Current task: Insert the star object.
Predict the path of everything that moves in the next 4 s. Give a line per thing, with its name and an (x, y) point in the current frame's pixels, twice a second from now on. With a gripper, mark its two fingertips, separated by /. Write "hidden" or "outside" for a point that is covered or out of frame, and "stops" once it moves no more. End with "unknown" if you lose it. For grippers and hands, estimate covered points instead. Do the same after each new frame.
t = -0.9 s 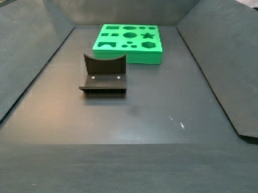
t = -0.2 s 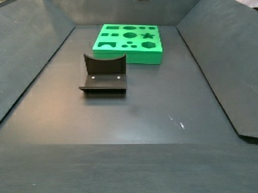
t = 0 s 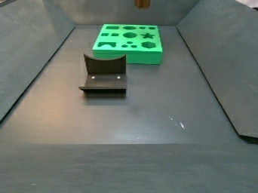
brown star peg: (142, 0) (142, 8) (147, 21) (148, 21) (148, 21) (146, 22) (148, 27) (149, 30) (150, 31)
robot gripper: outside (136, 6)/(150, 6) (141, 19)/(154, 19) (142, 19)/(156, 19) (142, 20)/(155, 19) (140, 21)/(153, 20) (142, 26)/(155, 26) (143, 29)/(155, 28) (143, 30)/(156, 30)

